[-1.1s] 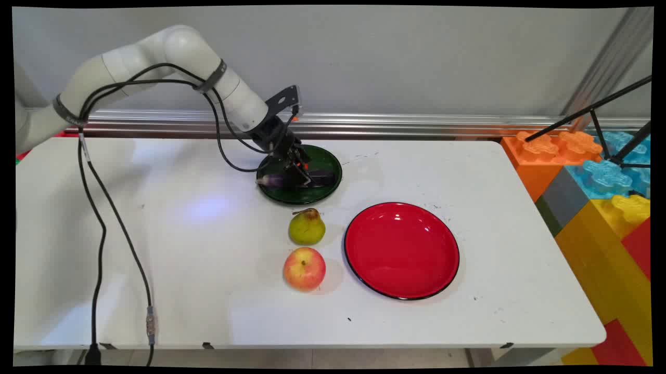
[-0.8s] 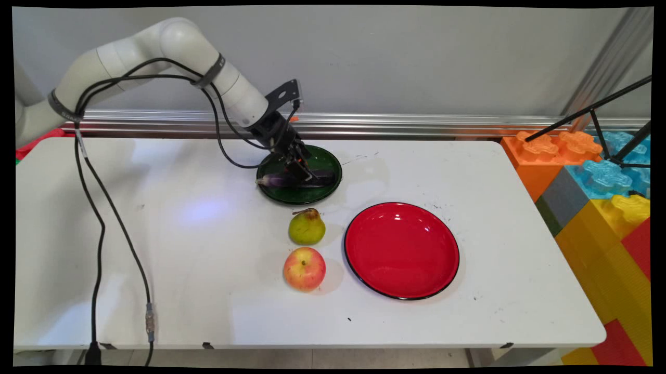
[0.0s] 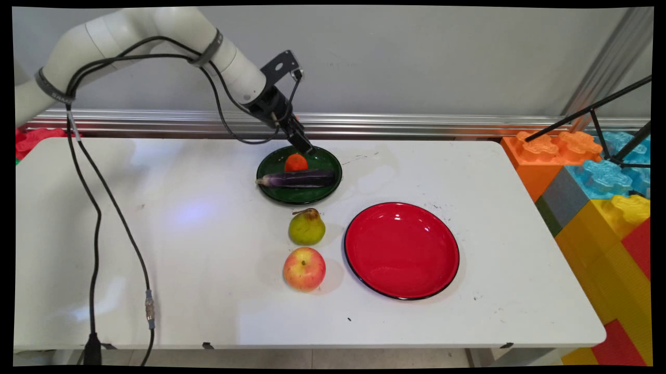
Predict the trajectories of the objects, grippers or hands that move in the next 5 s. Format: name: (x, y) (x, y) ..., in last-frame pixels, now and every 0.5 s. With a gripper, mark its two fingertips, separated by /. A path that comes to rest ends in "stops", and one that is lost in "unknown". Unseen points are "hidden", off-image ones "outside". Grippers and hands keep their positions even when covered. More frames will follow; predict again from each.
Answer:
small orange tangerine: (296, 164) (296, 164) (296, 164) (296, 164) (296, 164) (296, 164) (296, 164) (298, 164) (303, 155) (309, 137) (303, 123)
black robot gripper: (311, 154)/(307, 142) (305, 145)/(299, 137) (299, 146)/(286, 138) (301, 152)/(285, 145) (304, 157)/(285, 151) (307, 162)/(284, 157) (307, 164)/(285, 159) (308, 162)/(288, 158) (312, 152)/(294, 147) (317, 133)/(302, 128) (310, 118)/(298, 114)

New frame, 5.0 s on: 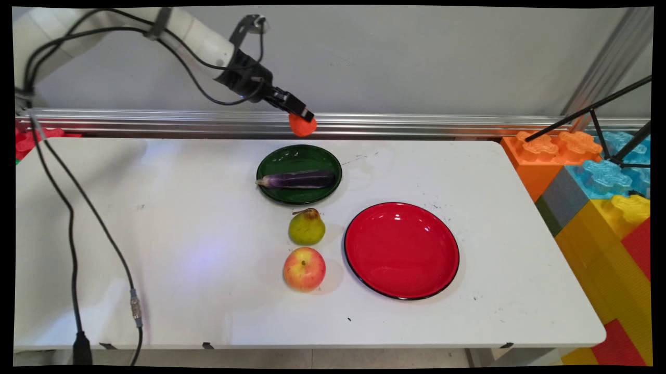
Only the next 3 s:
small orange tangerine: (303, 123) (286, 132) (271, 165) (255, 205) (239, 244) (239, 263) (239, 281)
black robot gripper: (310, 118)/(298, 114) (291, 130)/(285, 122) (274, 166)/(272, 154) (256, 209)/(260, 192) (239, 252)/(248, 230) (239, 272)/(248, 248) (239, 291)/(249, 267)

